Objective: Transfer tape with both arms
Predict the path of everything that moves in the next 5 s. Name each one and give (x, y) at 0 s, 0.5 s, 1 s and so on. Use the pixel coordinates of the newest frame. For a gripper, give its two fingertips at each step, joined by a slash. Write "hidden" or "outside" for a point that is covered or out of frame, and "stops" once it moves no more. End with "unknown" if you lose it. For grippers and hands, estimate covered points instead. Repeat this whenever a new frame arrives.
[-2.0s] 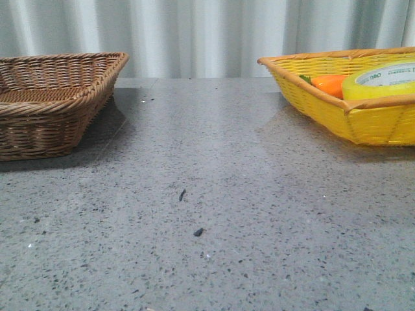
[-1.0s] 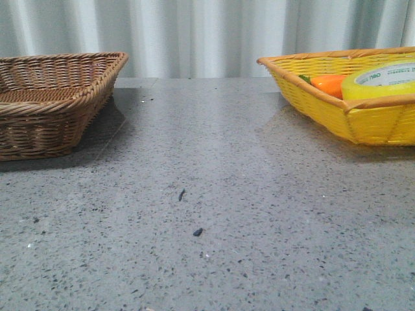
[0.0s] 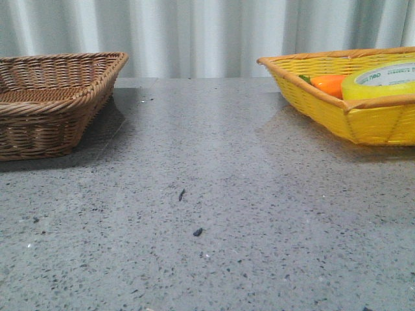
yellow tape roll: (386, 87) (386, 87) (386, 87) (386, 87) (386, 87) (386, 87) (386, 87) (388, 90) (384, 18) hidden (219, 42)
right gripper: outside outside outside outside outside outside (327, 65)/(374, 75) (337, 93)/(370, 93) outside outside (175, 27)/(193, 27)

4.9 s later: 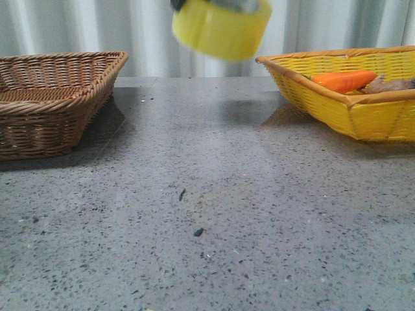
yellow tape roll: (221, 26) (213, 104) (196, 108) (196, 108) (196, 108) (196, 108) (196, 108) (197, 108) hidden hidden (32, 97)
left gripper: outside outside outside outside outside (149, 29)/(185, 21) (151, 71)/(190, 66) (158, 100)/(189, 97) outside outside (0, 49)/(6, 45)
right gripper: (176, 10)/(192, 10) (172, 95)/(195, 94) outside outside outside outside outside outside outside outside outside

